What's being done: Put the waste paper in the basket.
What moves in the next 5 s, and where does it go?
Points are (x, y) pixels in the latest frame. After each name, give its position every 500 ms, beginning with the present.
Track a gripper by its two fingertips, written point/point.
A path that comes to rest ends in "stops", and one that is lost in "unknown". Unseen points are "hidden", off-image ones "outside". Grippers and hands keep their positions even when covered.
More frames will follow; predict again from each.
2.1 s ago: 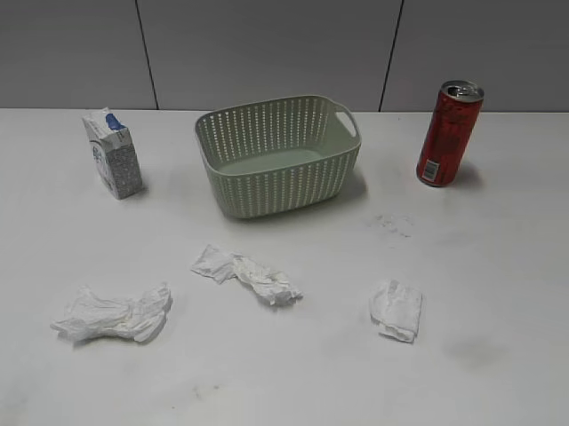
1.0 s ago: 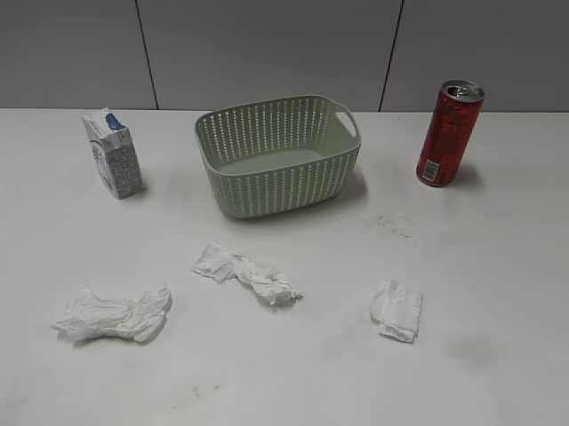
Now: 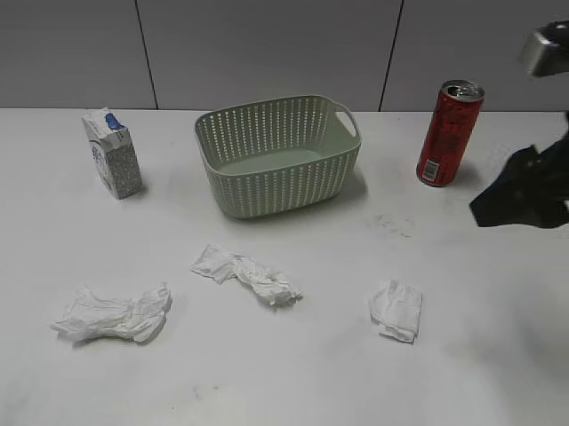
small folded white tissue: (397, 311) (397, 311) (401, 314) (405, 316) (387, 297) (369, 278) (351, 258) (333, 239) (315, 220) (298, 201) (280, 181)
robot's right gripper: (483, 212)/(531, 199) (394, 286)/(433, 266) (387, 314)/(419, 297) (409, 320)/(409, 319) (420, 264)/(420, 264) (350, 38)/(350, 38) (299, 45)/(301, 44) (276, 117)/(314, 105) (296, 96)/(338, 82) (363, 170)/(405, 151) (392, 187)/(438, 164)

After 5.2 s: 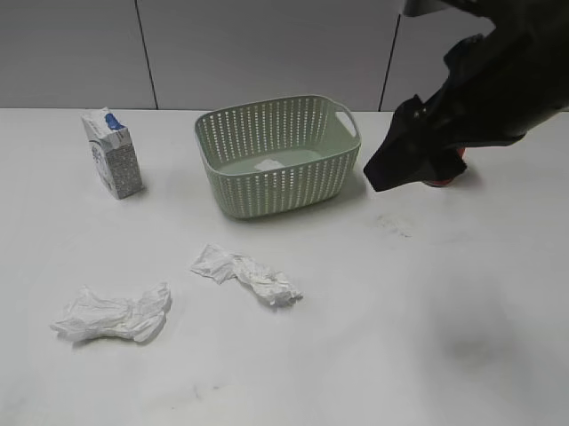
robot's right gripper: (372, 177)/(417, 156) (291, 221)/(329, 203) (286, 268)/(322, 250) (311, 261)/(312, 261) (330, 193)/(334, 190) (353, 157)/(400, 128) (530, 106)/outside outside outside outside outside

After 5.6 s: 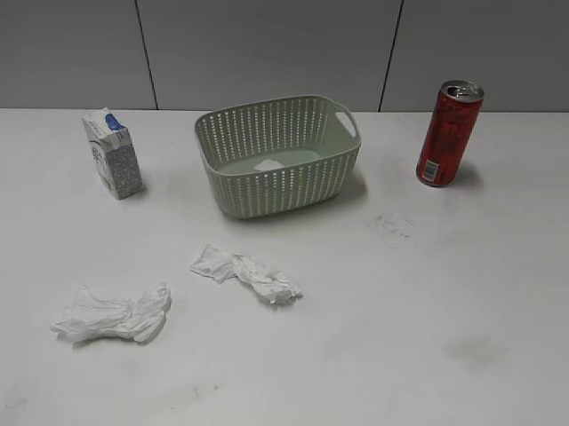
long twisted white tissue: (247, 274) (247, 274) (247, 274) (247, 274) (247, 274) (248, 276) (249, 278) (239, 144) (251, 77) (270, 112) (269, 165)
robot's right gripper: outside outside (501, 182)/(549, 178) (294, 213)/(334, 195) (220, 284)/(257, 255) (233, 289)/(266, 261) (246, 285)/(247, 284) (231, 172)/(232, 171) (277, 43)/(278, 43) (278, 124)/(286, 120) (267, 149)/(303, 129)

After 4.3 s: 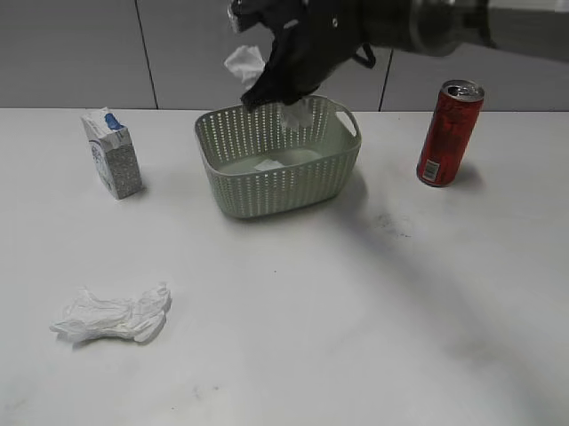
long twisted white tissue: (270, 89) (270, 152) (269, 165) stops
robot's right gripper: (278, 90)/(279, 90) (270, 148)/(303, 128) (259, 88)/(298, 73) (358, 67)/(399, 59) (490, 40)/(539, 39) outside outside outside (540, 218)/outside outside outside

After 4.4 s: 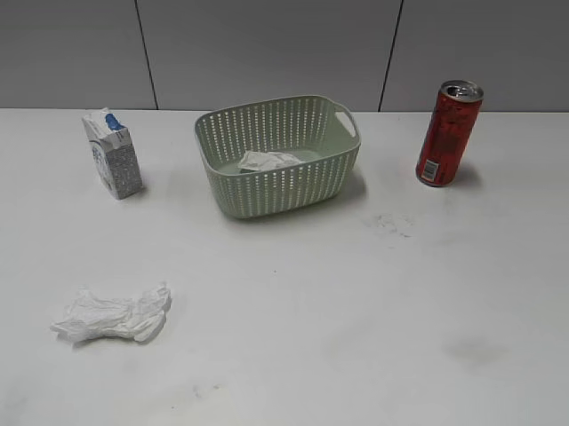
large crumpled white tissue: (113, 315) (113, 315) (113, 315) (113, 315) (113, 315) (116, 315) (126, 316) (117, 313) (111, 268) (160, 131) (243, 25)
robot's left gripper: outside outside outside outside outside/(33, 233) (58, 291)/(96, 314) (94, 317)/(130, 340) (104, 325)/(117, 335) (88, 311)/(89, 312) (169, 108)/(170, 109) (258, 39)/(259, 40)

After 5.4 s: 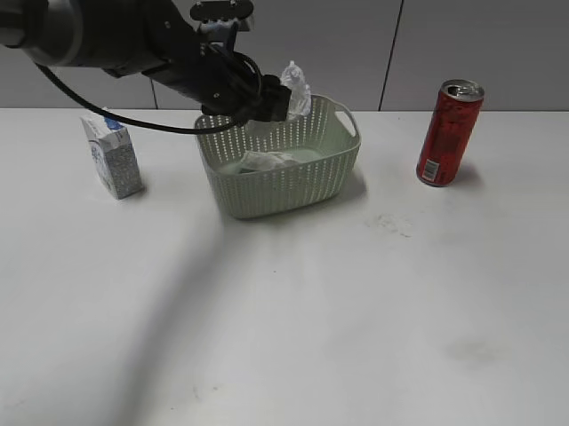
large crumpled white tissue: (279, 103) (277, 128) (267, 157) (267, 162) stops
robot's left gripper: (264, 115)/(292, 121) (249, 97)/(288, 113) (230, 127)/(273, 127) (213, 110)/(257, 109) (115, 46)/(163, 50) outside outside outside outside outside outside

